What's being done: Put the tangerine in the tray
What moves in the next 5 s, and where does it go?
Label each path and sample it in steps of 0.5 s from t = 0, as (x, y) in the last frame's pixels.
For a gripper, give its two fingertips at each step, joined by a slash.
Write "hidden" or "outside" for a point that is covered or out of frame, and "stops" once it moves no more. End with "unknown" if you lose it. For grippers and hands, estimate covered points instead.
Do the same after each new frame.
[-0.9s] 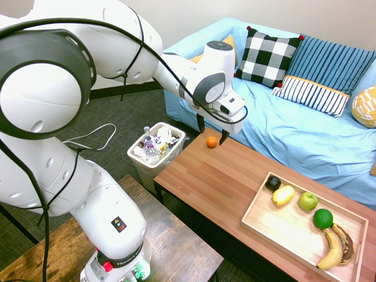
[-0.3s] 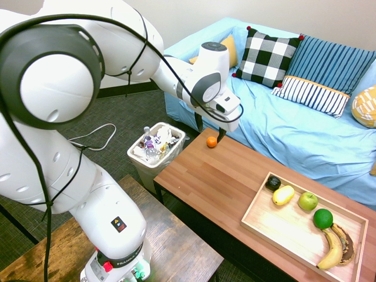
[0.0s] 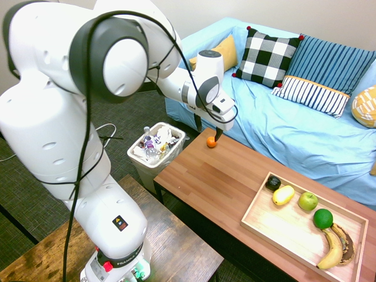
orange tangerine: (211, 142) (211, 142) (211, 142) (211, 142) (211, 142) (213, 141) (239, 145) (276, 189) (290, 215) (290, 222) (288, 223)
gripper: (217, 139)/(202, 130) (216, 140)/(203, 131) (216, 139)/(205, 132) (219, 145)/(207, 138) (218, 147)/(208, 140) (216, 144)/(211, 140) (244, 147)/(237, 142) (282, 192)/(275, 184) (293, 222)/(286, 213) (293, 228)/(286, 219) (292, 228)/(285, 220)

